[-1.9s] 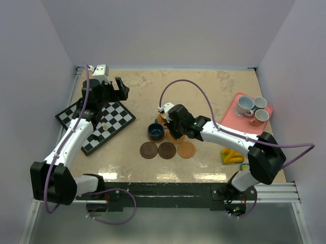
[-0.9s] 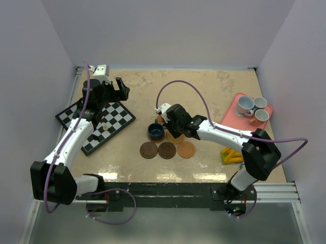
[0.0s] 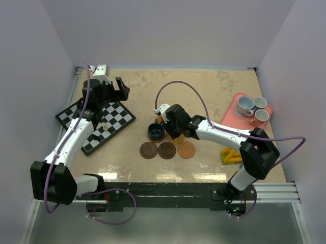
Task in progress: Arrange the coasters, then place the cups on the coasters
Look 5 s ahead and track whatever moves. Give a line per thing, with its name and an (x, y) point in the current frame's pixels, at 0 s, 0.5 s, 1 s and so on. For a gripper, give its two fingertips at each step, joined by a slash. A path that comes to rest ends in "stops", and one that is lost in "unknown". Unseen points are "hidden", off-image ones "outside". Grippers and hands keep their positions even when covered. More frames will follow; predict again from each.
robot's right gripper: (169, 133)/(173, 129) (166, 127)/(174, 120) (178, 117)/(189, 114) (180, 125)/(187, 124) (182, 126)/(182, 126) (184, 124)/(184, 124) (183, 127)/(183, 127) (183, 126)/(183, 126) (181, 126)/(183, 126) (177, 126)/(186, 123) (189, 100)/(204, 98)

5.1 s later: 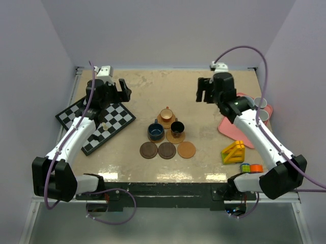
robot's left gripper: (114, 91)/(131, 91) (120, 93)/(136, 94) (122, 95)/(138, 95) (122, 95)/(138, 96) (122, 95)/(138, 96) (122, 96)/(138, 96) (123, 96)/(138, 97) (124, 96)/(140, 97) stops
robot's right gripper: (198, 94)/(213, 93) (253, 89)/(264, 95) (257, 89)/(263, 93) (255, 92)/(261, 95) (256, 90)/(265, 95) (267, 101)/(275, 105) (263, 100)/(270, 105) (262, 100)/(272, 106) (259, 107)/(267, 111) (263, 107)/(264, 108) (267, 105)/(268, 105)

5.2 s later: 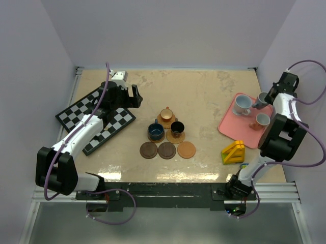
gray mug: (261, 101) (224, 91) (181, 82) (157, 91) (149, 94) (146, 92) (145, 95) (144, 99) (150, 112) (156, 126) (160, 134)
robot's left gripper: (127, 97)/(142, 98) (128, 95)/(143, 98) (139, 93)/(154, 106) (144, 97)/(159, 110) (139, 98)/(151, 105) (139, 99)/(149, 105) (143, 103)/(144, 104) (142, 108)/(143, 109) (144, 118)/(145, 120) (149, 130)/(150, 132) (152, 137)/(153, 138)
robot's right gripper: (270, 102)/(271, 102) (270, 76)/(271, 76) (190, 77)/(191, 77) (163, 88)/(164, 88) (155, 92)/(156, 92) (153, 90)/(154, 90) (151, 94)/(151, 94) (148, 99)/(150, 99) (143, 111)/(151, 106) (154, 118)/(160, 111) (159, 125)/(164, 116)

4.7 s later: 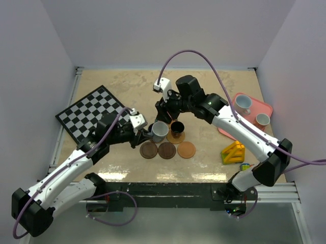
gray mug: (159, 132) (161, 136) (162, 138) (162, 139) (160, 132) (144, 148) (144, 148) (144, 148) (147, 146) stops
robot's left gripper: (151, 134)/(152, 136) (153, 138)/(154, 139) (154, 139)/(154, 141) (150, 130)/(155, 142) (130, 102)/(146, 116) (98, 97)/(117, 96) stops
robot's right gripper: (157, 118)/(162, 110) (161, 129)/(165, 121) (159, 131)/(161, 127) (162, 131)/(162, 131) (166, 125)/(166, 125) (150, 146)/(150, 146) (148, 147)/(148, 147) (151, 143)/(151, 143) (154, 141)/(154, 141) stops

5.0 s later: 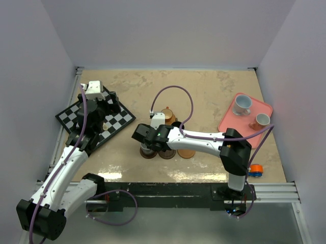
robot's left gripper: (97, 98)/(117, 97) (98, 98)/(117, 97) (98, 98)/(118, 97) (98, 98)/(118, 97) (99, 99)/(119, 98) (109, 115)/(126, 114) (120, 128)/(132, 128) (128, 129)/(139, 128) (130, 140)/(140, 139) (131, 140)/(141, 140) (134, 137)/(143, 137)
robot's right gripper: (155, 142)/(155, 142) (155, 142)/(155, 142) (155, 142)/(155, 142) (154, 143)/(157, 143) (151, 142)/(159, 142) (150, 123)/(160, 123) (179, 85)/(188, 86) (182, 86)/(190, 86) (188, 88)/(196, 89) stops

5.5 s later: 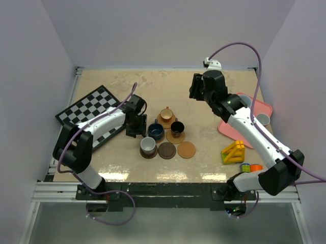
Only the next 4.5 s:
large pale blue footed cup: (242, 105) (242, 105) (242, 105) (242, 105) (242, 105) (242, 105) (242, 105) (231, 99) (196, 80) (180, 91)
robot's left gripper: (137, 137)/(145, 137) (138, 136)/(147, 136) (130, 129)/(144, 129) (119, 97)/(136, 94) (116, 95)/(132, 93) (115, 97)/(131, 95) (113, 99)/(129, 96) (114, 96)/(130, 94) (121, 89)/(135, 87) (116, 92)/(130, 91)
robot's right gripper: (191, 89)/(199, 90) (191, 89)/(200, 90) (198, 85)/(209, 87) (238, 81)/(249, 87) (239, 88)/(247, 92) (235, 93)/(242, 97) (236, 97)/(238, 98) (236, 95)/(237, 95) (194, 77)/(194, 77) (178, 108)/(178, 108)

